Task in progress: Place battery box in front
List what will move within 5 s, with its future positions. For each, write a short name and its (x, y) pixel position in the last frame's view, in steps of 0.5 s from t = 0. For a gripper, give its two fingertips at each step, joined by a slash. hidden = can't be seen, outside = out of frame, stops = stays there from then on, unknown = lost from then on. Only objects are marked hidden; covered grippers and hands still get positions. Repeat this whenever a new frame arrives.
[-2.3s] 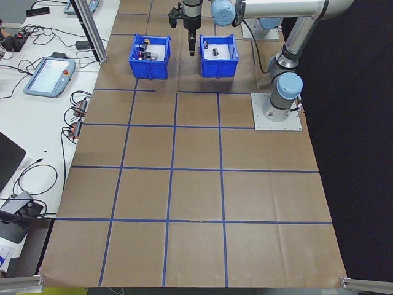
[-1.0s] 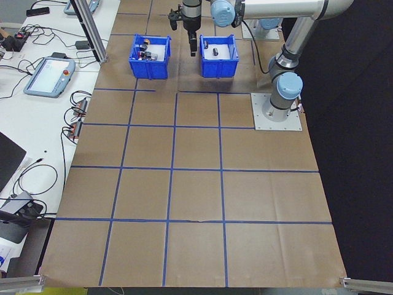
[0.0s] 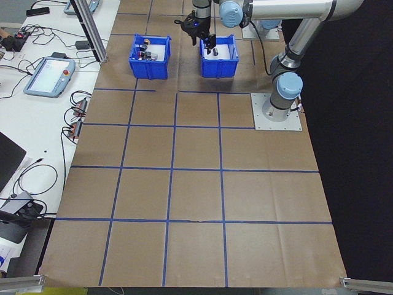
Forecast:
blue bin with black batteries: (219, 56) (219, 56) (219, 56) (219, 56) (219, 56) (219, 56) (219, 56) (217, 56) (212, 56) (207, 56) (197, 56)
blue bin with colored push buttons: (150, 57) (150, 57) (150, 57) (150, 57) (150, 57) (150, 57) (152, 57) (153, 53) (151, 42) (149, 31) (150, 21)
right gripper: (209, 53)/(194, 45) (222, 52)/(206, 46) (235, 50)/(218, 47) (239, 50)/(223, 48) (240, 51)/(225, 50) (240, 52)/(227, 51) (237, 54)/(230, 53) (234, 54)/(231, 54) (230, 54)/(226, 54) (225, 53)/(221, 53) (215, 52)/(211, 52)
left gripper: outside outside (162, 24)/(178, 28) (163, 32)/(179, 35) (163, 43)/(179, 45) (165, 50)/(179, 52) (167, 50)/(175, 51) (168, 47)/(171, 47) (166, 35)/(170, 36) (165, 24)/(169, 25) (164, 17)/(168, 18)

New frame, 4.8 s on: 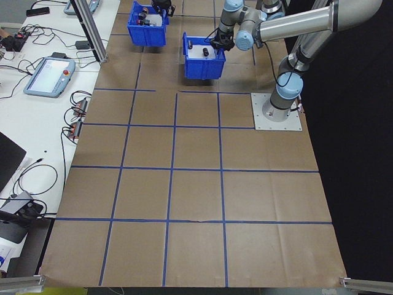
blue bin with black batteries: (204, 57) (187, 56) (169, 55) (163, 54) (157, 54) (155, 55) stops
blue bin with colored push buttons: (148, 25) (152, 15) (156, 6) (168, 4) (180, 2) hidden hidden hidden (198, 19) (200, 22) (203, 28)
right gripper: (222, 52)/(219, 52) (204, 52)/(201, 52) (187, 52)/(183, 52) (180, 52)/(177, 52) (174, 52)/(170, 52) (174, 50)/(167, 49) (179, 47)/(165, 44) (184, 46)/(175, 39) (188, 44)/(185, 34) (192, 44)/(192, 33) (196, 44)/(196, 33)
left gripper: (164, 17)/(168, 18) outside outside outside outside outside outside outside (211, 10)/(214, 10) (213, 13)/(216, 13) (217, 19)/(220, 19)

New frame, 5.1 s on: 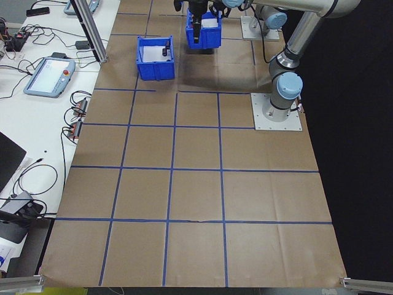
blue bin with colored push buttons: (204, 29) (205, 39) (206, 48) (207, 50) stops
left gripper: (217, 20)/(220, 20) (219, 30)/(223, 30) (220, 40)/(226, 40) (215, 35)/(227, 37) (211, 31)/(227, 34) outside outside outside outside outside outside

